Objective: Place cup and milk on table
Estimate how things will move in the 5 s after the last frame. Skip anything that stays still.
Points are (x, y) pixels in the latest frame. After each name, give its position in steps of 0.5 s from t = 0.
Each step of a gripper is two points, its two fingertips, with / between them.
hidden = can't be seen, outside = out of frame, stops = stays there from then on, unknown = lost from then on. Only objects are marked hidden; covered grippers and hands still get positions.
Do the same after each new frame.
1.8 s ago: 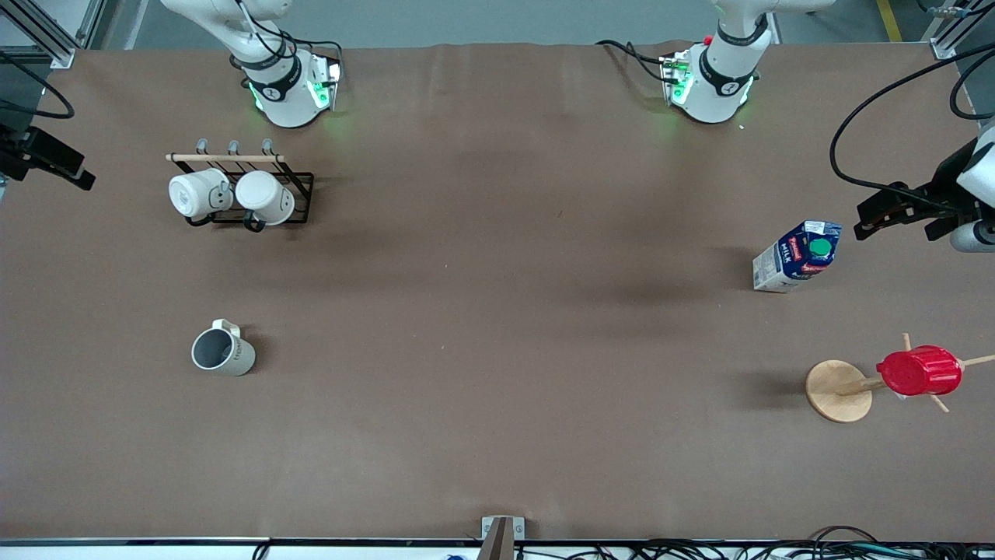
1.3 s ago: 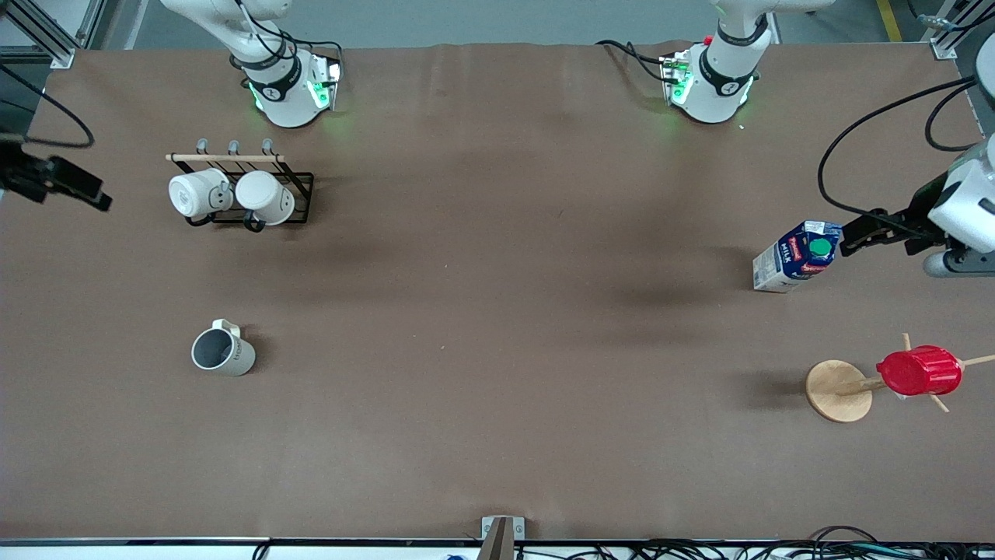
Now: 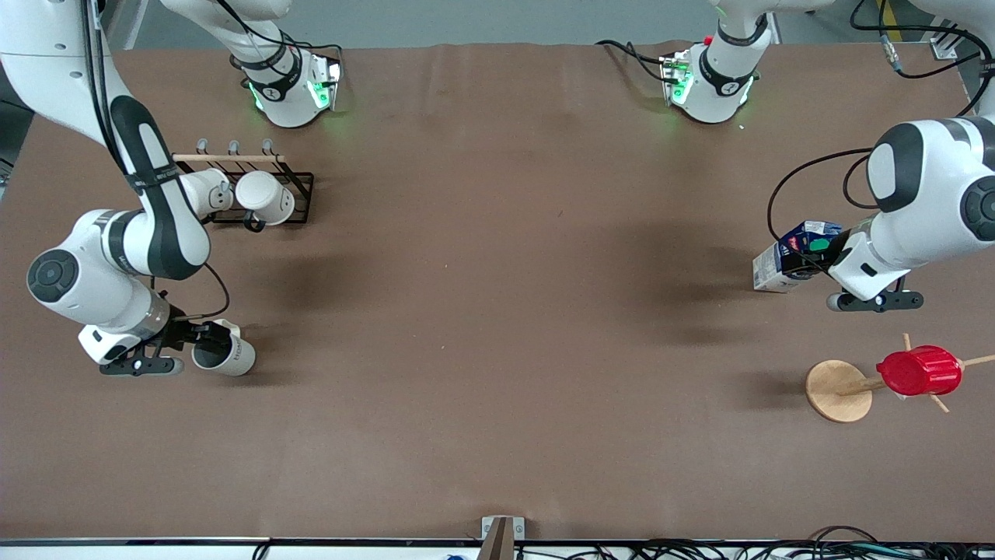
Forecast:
grey mug: (222, 348) (222, 348) (252, 342) (298, 333) (351, 322) (429, 307) (477, 295) (490, 291) stops
blue and white milk carton: (794, 257) (794, 257) (794, 257) (794, 257) (794, 257) (794, 257) (794, 257) (796, 254) (799, 251) (784, 261) (705, 298)
robot's left gripper: (786, 270)/(833, 268) (785, 266)/(832, 265) (786, 265)/(833, 264) (790, 266)/(839, 265) (793, 262)/(840, 260) (784, 248)/(829, 246) (782, 244)/(827, 241) (791, 241)/(815, 239) (814, 234)/(835, 232) (792, 248)/(815, 249) (709, 286)/(731, 287)
robot's right gripper: (181, 345)/(224, 344) (190, 351)/(227, 349) (208, 351)/(214, 352) (238, 339)/(240, 339) (337, 317)/(339, 317) (417, 299)/(418, 300) (462, 292)/(464, 292) (467, 285)/(477, 288) (437, 283)/(475, 299) (299, 279)/(348, 303) (110, 247)/(171, 263)

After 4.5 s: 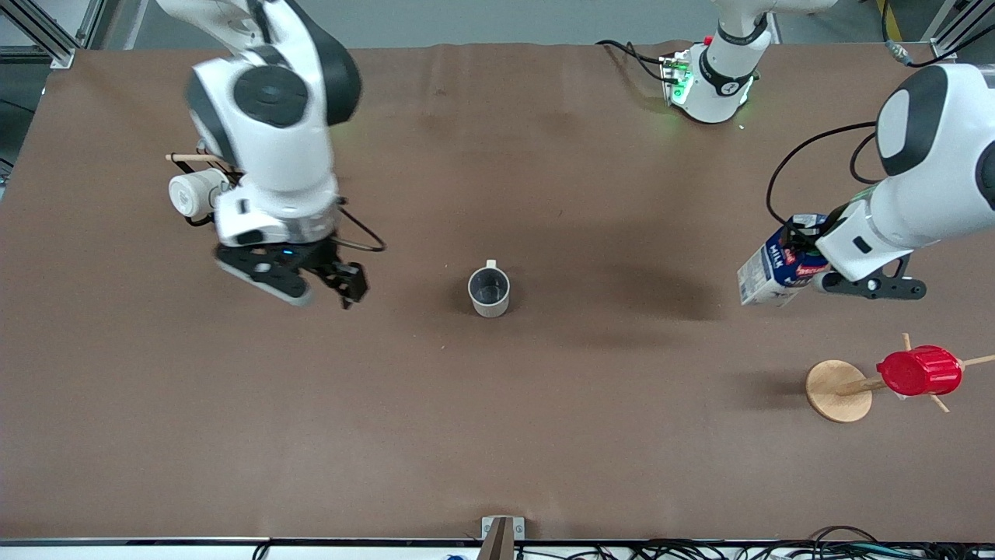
blue and white milk carton: (784, 261) (702, 298) (623, 286) hidden hidden (550, 292) stops
robot's left gripper: (791, 248)/(815, 250) (706, 286)/(728, 288) (617, 270)/(638, 272) (567, 258)/(587, 262) (550, 258)/(569, 261) (550, 282)/(569, 285) (553, 286)/(575, 289) (541, 286)/(587, 293) (591, 301)/(643, 305) (637, 271)/(694, 273) (690, 198)/(749, 197)
robot's right gripper: (296, 279)/(345, 303) (106, 246)/(167, 261) (27, 211)/(93, 218) (29, 210)/(96, 218) (20, 209)/(86, 218) stops

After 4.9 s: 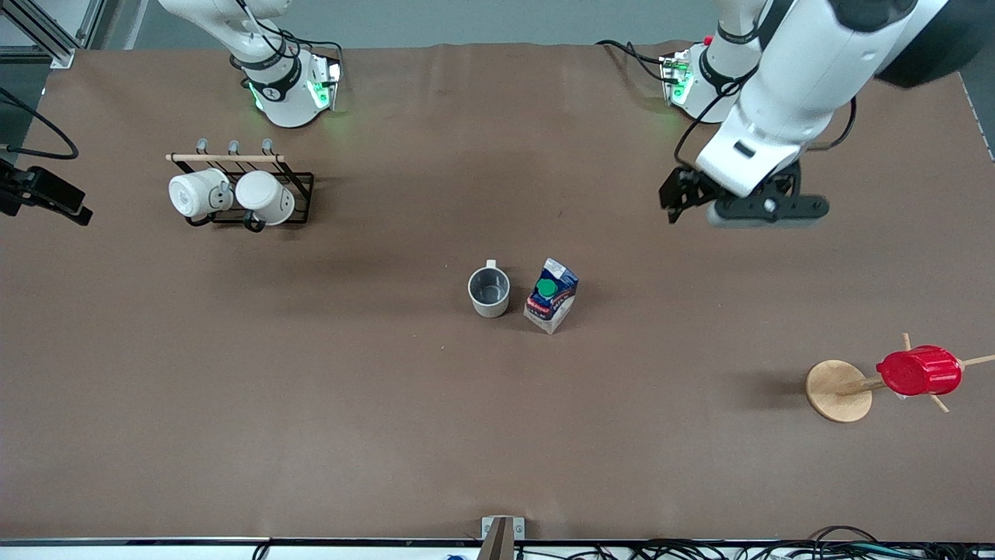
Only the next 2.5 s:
robot's left gripper: (672, 219)/(732, 218) (762, 181)/(820, 179) (818, 171)/(876, 168) (850, 171)/(914, 169) (848, 179)/(913, 178) (844, 189)/(909, 190)

